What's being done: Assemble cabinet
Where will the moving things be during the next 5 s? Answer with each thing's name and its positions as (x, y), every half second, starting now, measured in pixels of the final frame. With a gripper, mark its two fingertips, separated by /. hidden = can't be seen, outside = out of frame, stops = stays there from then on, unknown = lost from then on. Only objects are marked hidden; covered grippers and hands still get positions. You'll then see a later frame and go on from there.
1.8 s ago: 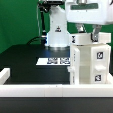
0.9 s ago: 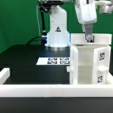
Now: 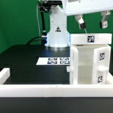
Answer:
white cabinet top block: (91, 39) (91, 39) (91, 39) (91, 39) (91, 39) (91, 39) (90, 39) (90, 40) (88, 40) (90, 40) (91, 39)
gripper: (85, 29)/(101, 28) (85, 30)/(107, 28) (87, 30)/(105, 27) (88, 31)/(100, 28) (92, 35)/(92, 32) (89, 39)/(90, 36) (87, 39)/(92, 36) (82, 39)/(97, 37) (81, 38)/(99, 38) (82, 38)/(99, 38) (87, 38)/(94, 38)

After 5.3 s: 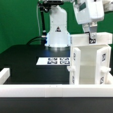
white cabinet top block: (91, 39) (90, 40) stops
white cabinet door with handle: (101, 69) (101, 69) (101, 69) (101, 69) (101, 69) (101, 69) (101, 69) (101, 69) (100, 69) (99, 69) (99, 69)
gripper: (89, 37)/(93, 38) (88, 37)/(95, 38) (86, 33)/(100, 33) (83, 33)/(105, 31) (85, 34)/(103, 31) (88, 34)/(98, 31) (91, 35)/(90, 32) (91, 40)/(88, 36) (89, 41)/(88, 38) (83, 41)/(93, 39) (81, 41)/(97, 39)

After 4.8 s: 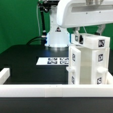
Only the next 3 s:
white cabinet top block: (90, 41) (90, 41) (90, 41) (92, 40) (89, 41) stops
white cabinet door with handle: (75, 68) (76, 67) (78, 66) (79, 65) (78, 67) (77, 67) (77, 67)
white cabinet door with handle: (99, 69) (99, 69) (98, 69) (99, 69) (97, 69) (96, 69) (96, 69)
gripper: (81, 41)/(96, 39) (81, 39)/(98, 39) (83, 40)/(99, 40) (88, 39)/(95, 40) (92, 38)/(93, 41) (92, 39)/(94, 41) (94, 30)/(97, 31)

